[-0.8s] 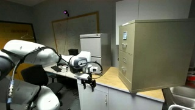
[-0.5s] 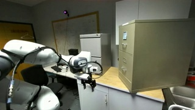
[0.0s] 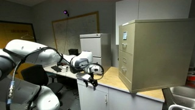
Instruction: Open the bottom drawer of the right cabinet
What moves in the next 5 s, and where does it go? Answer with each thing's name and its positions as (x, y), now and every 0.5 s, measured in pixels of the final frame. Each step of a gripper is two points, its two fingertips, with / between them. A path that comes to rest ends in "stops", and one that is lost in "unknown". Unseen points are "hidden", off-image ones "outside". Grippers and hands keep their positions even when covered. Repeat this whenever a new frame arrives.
gripper: (95, 90)/(88, 87) (106, 82)/(101, 77) (113, 77)/(110, 71) (116, 76)/(116, 69) (119, 76)/(120, 69) (123, 74)/(123, 67) (123, 75)/(123, 68) (124, 72)/(124, 69) stops

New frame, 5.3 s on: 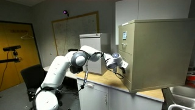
olive metal file drawer: (125, 66) (125, 66) (125, 66) (123, 67) (120, 68) (117, 69) (114, 70) (110, 71) stops
gripper: (124, 71)/(124, 71) (124, 71)/(124, 71) (124, 71)/(124, 70) (122, 71)/(122, 71) (115, 72)/(115, 72) (108, 73)/(107, 73) (99, 74)/(99, 74) (90, 76)/(90, 74) (90, 79)/(89, 74) (91, 80)/(90, 74) (91, 78)/(91, 73)

